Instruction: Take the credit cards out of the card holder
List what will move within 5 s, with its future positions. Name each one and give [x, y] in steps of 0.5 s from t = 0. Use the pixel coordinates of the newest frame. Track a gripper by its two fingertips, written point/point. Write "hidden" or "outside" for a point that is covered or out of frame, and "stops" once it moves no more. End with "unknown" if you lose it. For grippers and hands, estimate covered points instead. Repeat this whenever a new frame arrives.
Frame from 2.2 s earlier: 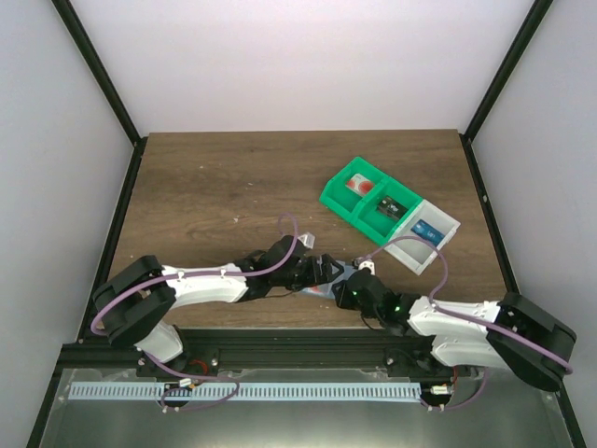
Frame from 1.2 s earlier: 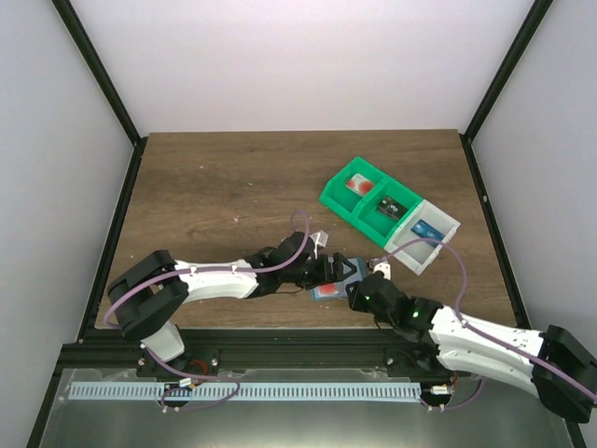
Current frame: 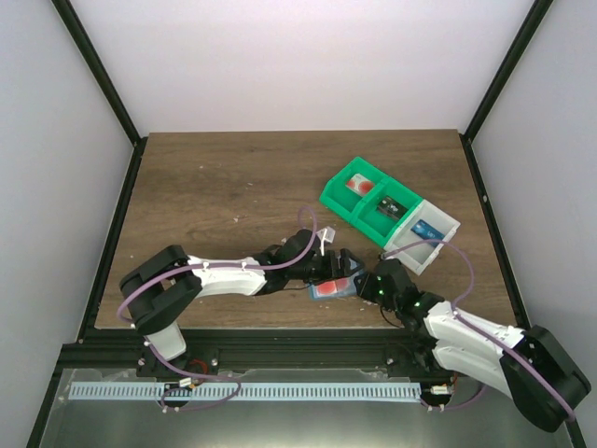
blue card holder: [335, 280] [324, 278] [322, 278] [318, 278] [311, 278] [306, 278] stops
red and white card: [341, 278] [332, 277] [331, 276] [327, 276] [320, 276] [314, 276] [314, 276] [312, 276] [311, 274] stops
red and white card: [325, 281] [313, 277] [311, 276] [307, 276] [299, 276] [294, 276] stops
robot's left gripper: [341, 268]/[364, 262] [316, 260]/[337, 250] [293, 256]/[317, 248] [291, 260]/[314, 253] [296, 266]/[309, 262] [301, 271]/[310, 269] [300, 275]/[310, 272] [300, 277]/[310, 274] [304, 278]/[310, 276] [307, 277]/[307, 277] [303, 275]/[303, 275]
robot's right gripper: [355, 278]/[362, 281] [342, 285]/[347, 286] [346, 273]/[355, 275] [343, 279]/[348, 280] [329, 279]/[332, 279] [330, 280]/[332, 280] [326, 280]/[326, 280] [322, 279]/[322, 279] stops

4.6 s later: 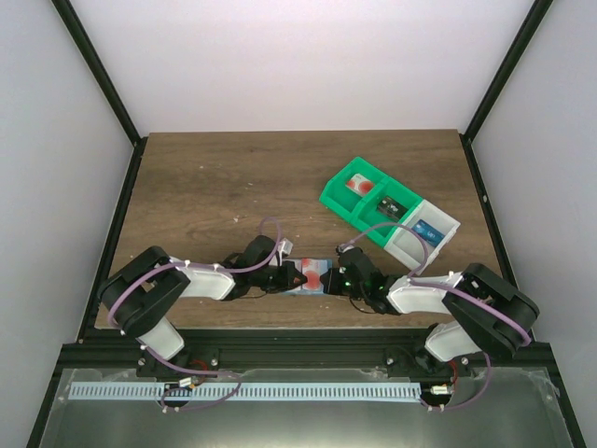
red and white card: [311, 274] [306, 273] [295, 270] [289, 260] [287, 255] [294, 265] [299, 292] [299, 293] [298, 282] [299, 279] [300, 270]
robot's left gripper: [307, 277]/[307, 277] [302, 275]/[302, 275] [292, 273]/[292, 273] [279, 262]/[279, 262] [282, 263]/[282, 263] [286, 271]/[286, 270] [288, 283]/[289, 285] [287, 283]/[287, 283] [283, 272]/[283, 272] [284, 269]/[284, 269] [282, 270]/[285, 267]
robot's right gripper: [321, 278]/[321, 278] [320, 277]/[320, 277] [321, 277]/[321, 277] [316, 276]/[322, 277] [299, 273]/[306, 272] [299, 275]/[299, 275] [311, 308]/[311, 308] [312, 310]/[314, 306] [311, 295]/[312, 295] [309, 287]/[310, 287] [308, 278]/[308, 278]

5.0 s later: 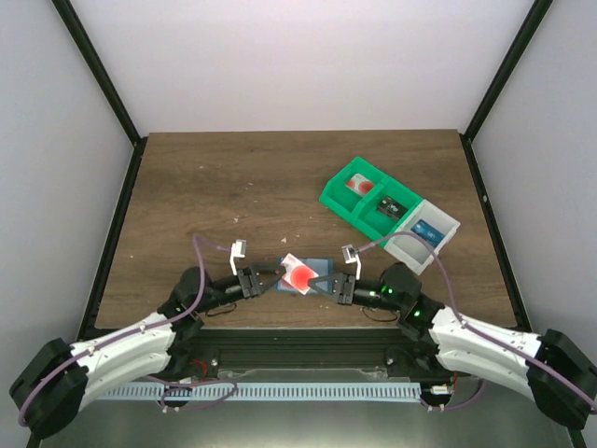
red and white card: [298, 273] [322, 232] [345, 195] [359, 184] stops
robot's left gripper: [282, 271]/[285, 268] [259, 233]/[280, 237] [243, 234]/[272, 244] [243, 234]/[272, 245] [242, 235]/[270, 246] [241, 235]/[270, 246] [240, 234]/[268, 246] [241, 234]/[269, 246] [242, 234]/[270, 246] [264, 252]/[280, 256] [285, 263]/[285, 263]
robot's right gripper: [308, 281]/[308, 281] [329, 224]/[329, 224] [354, 201]/[354, 201] [364, 186]/[364, 186] [364, 183]/[364, 184] [364, 182]/[364, 182] [365, 179]/[365, 179] [370, 178]/[372, 180] [373, 174]/[376, 177] [367, 193]/[372, 196] [328, 249]/[333, 251]

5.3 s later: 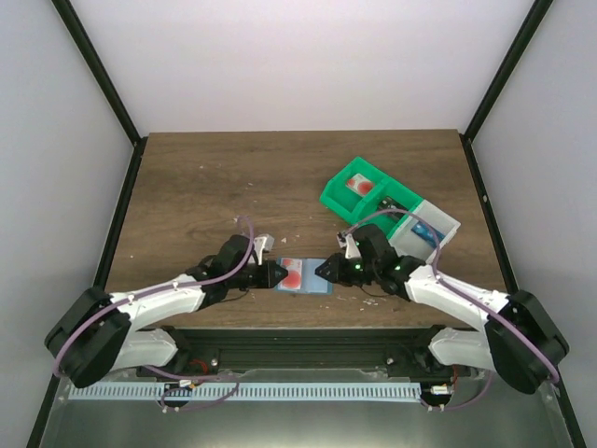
robot's left gripper: [287, 271]/[287, 271] [283, 278]/[283, 278] stops
robot's right gripper: [315, 271]/[320, 272] [300, 285]/[305, 286] [298, 282]/[303, 283] [297, 279]/[302, 280] stops

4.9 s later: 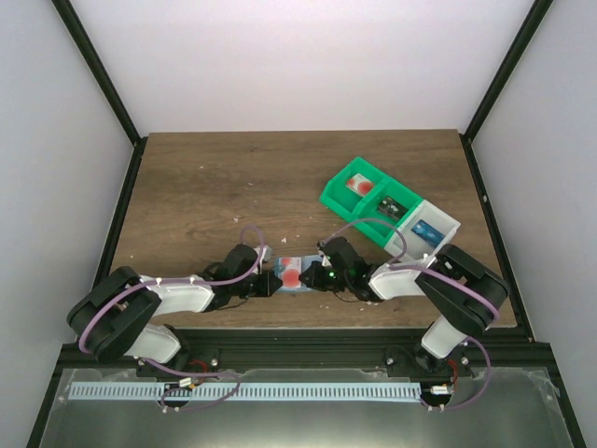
red and white card: [291, 273] [295, 274] [302, 275] [309, 278] [304, 289] [301, 296] [300, 284] [294, 270] [290, 264] [287, 263] [292, 258]
robot's left gripper: [282, 281]/[282, 281] [282, 281]/[282, 281] [281, 283]/[282, 283] [281, 272]/[293, 272] [290, 274]/[300, 278] [296, 282]/[296, 282] [291, 272]/[291, 272] [282, 255]/[282, 255] [278, 253]/[278, 253] [276, 253]/[276, 253] [273, 257]/[274, 251]
robot's right gripper: [299, 277]/[299, 277] [304, 278]/[304, 278] [312, 280]/[312, 280] [319, 281]/[319, 281] [313, 294]/[313, 294] [312, 300]/[312, 300] [316, 299]/[319, 299] [310, 276]/[312, 278] [303, 267]/[303, 269] [299, 271]/[300, 272] [302, 267]/[302, 267]

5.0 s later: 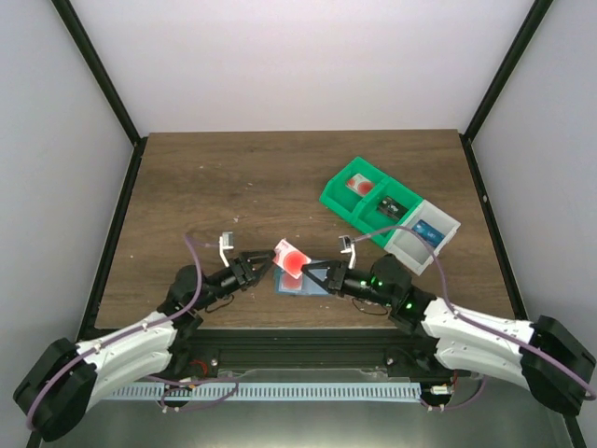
red and white card: [292, 259] [322, 216] [351, 195] [359, 184] [358, 185] [359, 185] [359, 184] [360, 183] [363, 185] [365, 186] [368, 188]
robot's left gripper: [273, 257]/[274, 251] [261, 242]/[277, 238] [239, 236]/[267, 243] [235, 237]/[263, 247] stops
robot's right gripper: [302, 267]/[302, 267] [334, 222]/[334, 222] [360, 199]/[360, 199] [365, 183]/[365, 183] [364, 185]/[364, 185] [369, 182]/[369, 182] [369, 182]/[369, 182] [370, 181]/[370, 181] [371, 179]/[372, 181] [375, 180]/[377, 182] [379, 181]/[380, 182]

